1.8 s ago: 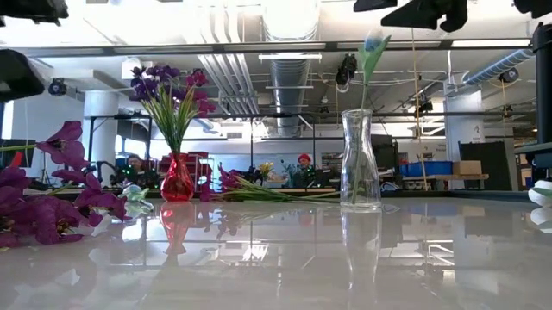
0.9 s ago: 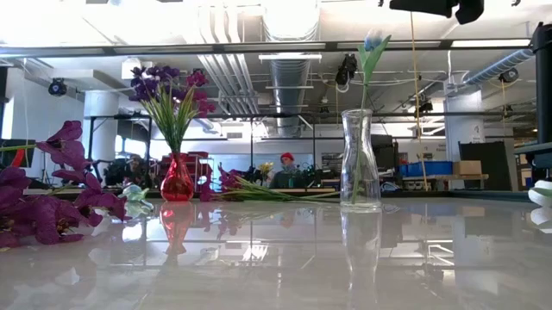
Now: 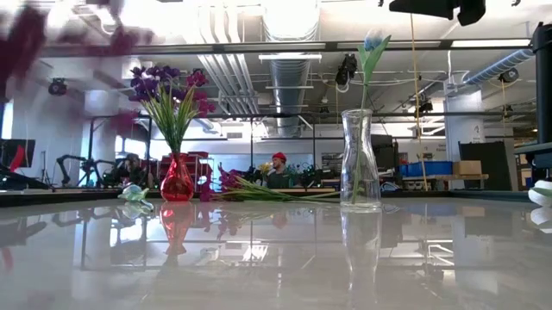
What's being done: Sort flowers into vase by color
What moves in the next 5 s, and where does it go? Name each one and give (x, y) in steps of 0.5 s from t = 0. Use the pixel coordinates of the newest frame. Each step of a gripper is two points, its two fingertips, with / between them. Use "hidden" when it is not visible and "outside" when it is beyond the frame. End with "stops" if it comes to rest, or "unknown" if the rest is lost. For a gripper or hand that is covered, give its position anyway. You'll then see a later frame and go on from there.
magenta flower bunch: (52, 50) (86, 23) (143, 27) (192, 33) (209, 31) (227, 32) (233, 33) (220, 38) (204, 51) (194, 66) (191, 79)
robot's left gripper: outside outside outside outside outside (183, 83)/(193, 80) (193, 112)/(196, 106) (181, 122)/(181, 117) (164, 115)/(158, 108) (152, 127)/(147, 121) (152, 127)/(148, 122)
robot's right gripper: outside/(387, 6) outside outside outside outside outside (230, 14)/(230, 15) (215, 34)/(215, 34) (190, 58)/(190, 58) (183, 73)/(183, 73) (182, 80)/(185, 81)

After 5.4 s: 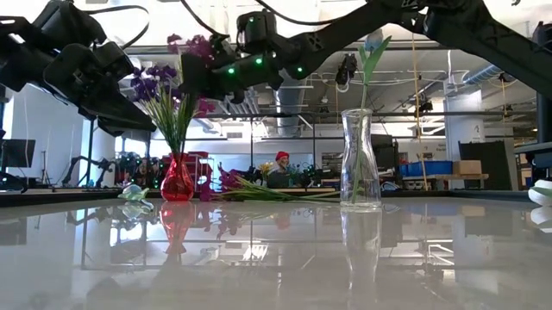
magenta flower bunch: (189, 89) (189, 105) (191, 108) stops
blue and white tulip: (135, 196) (135, 196) (135, 196) (135, 196) (135, 196) (135, 196) (135, 196) (135, 196) (135, 196) (120, 199) (121, 201)
robot's left gripper: (152, 127)/(148, 122) (154, 129)/(150, 123) (152, 134)/(149, 127) (151, 142)/(148, 136) (157, 116)/(154, 108) (164, 42)/(158, 31) (165, 43)/(159, 32) (169, 47)/(163, 37) (172, 56)/(167, 46) (174, 62)/(169, 53) (175, 62)/(170, 53)
robot's right gripper: (180, 88)/(188, 91) (176, 95)/(195, 101) (180, 82)/(201, 91) (185, 69)/(206, 79) (193, 34)/(212, 49) (205, 24)/(226, 40) (166, 115)/(196, 126) (139, 187)/(174, 185) (143, 220)/(156, 217) (209, 213)/(209, 213) (284, 194)/(284, 194)

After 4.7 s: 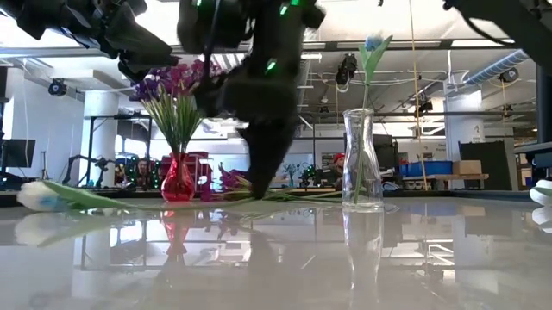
blue and white tulip: (112, 200) (126, 203) (138, 205) (138, 205) (138, 144) (200, 60) (289, 40) (332, 39) (337, 45) (337, 50) (338, 60)
robot's left gripper: (174, 62)/(170, 53) (175, 62)/(170, 53) (179, 43)/(174, 34) (177, 41)/(173, 32) (176, 34)/(171, 25) (168, 11)/(163, 3) (171, 27)/(167, 19) (172, 28)/(168, 20) stops
robot's right gripper: (260, 200)/(260, 200) (286, 194)/(286, 192) (115, 171)/(136, 169) (98, 213)/(119, 211) (106, 170)/(107, 171) (153, 33)/(154, 33) outside outside outside (317, 14)/(318, 14) (317, 24)/(328, 24)

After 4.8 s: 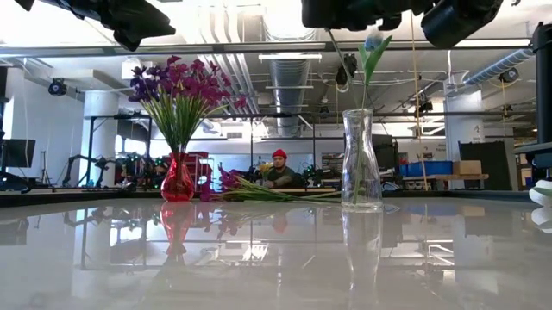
blue and white tulip: (337, 52) (339, 73) (342, 95) (342, 103) stops
robot's left gripper: (173, 31)/(169, 24) (175, 35)/(172, 28) (181, 47)/(178, 40) (181, 48)/(179, 41) (182, 50)/(179, 43) (192, 45)/(190, 38) (212, 79)/(210, 74) (208, 46)/(206, 39) (242, 76)/(237, 76) (272, 118)/(263, 127) (278, 151)/(271, 161)
robot's right gripper: (317, 20)/(323, 20) (315, 18)/(331, 19) (304, 0)/outside outside outside outside outside outside/(295, 12) (296, 12)/(307, 23) (297, 12)/(307, 23) (301, 17)/(311, 27)

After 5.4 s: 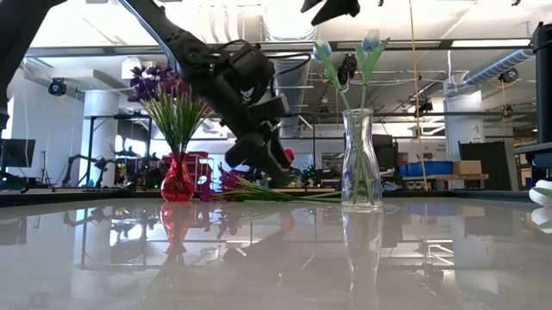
robot's left gripper: (286, 163)/(281, 173) (286, 168)/(282, 178) (288, 166)/(286, 175) (290, 176)/(287, 186) (288, 188)/(285, 198) (286, 190)/(284, 198) (284, 194)/(283, 198) (284, 194)/(283, 197) (284, 186)/(283, 189) (287, 175)/(287, 178) (290, 182)/(289, 185)

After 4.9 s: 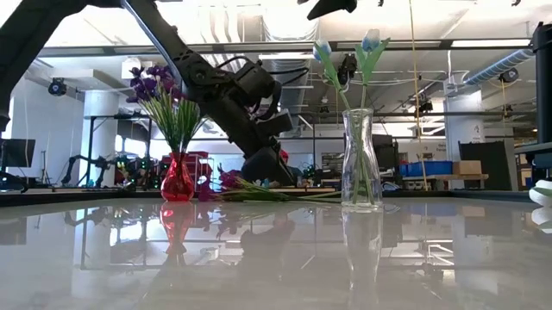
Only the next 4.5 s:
magenta flower bunch: (250, 190) (248, 190) (233, 191) (224, 192) stops
robot's left gripper: (290, 177)/(290, 180) (286, 189)/(285, 193) (270, 199)/(268, 202) (259, 204)/(256, 207) (263, 176)/(260, 179) (248, 85)/(244, 83) (198, 3)/outside outside outside outside
robot's right gripper: (296, 6)/(305, 19) (295, 4)/(304, 17) (295, 4)/(304, 17) (295, 4)/(304, 17) (295, 3)/(304, 17) outside/(300, 5) outside outside/(267, 13) (233, 48)/(252, 60) (226, 78)/(246, 85)

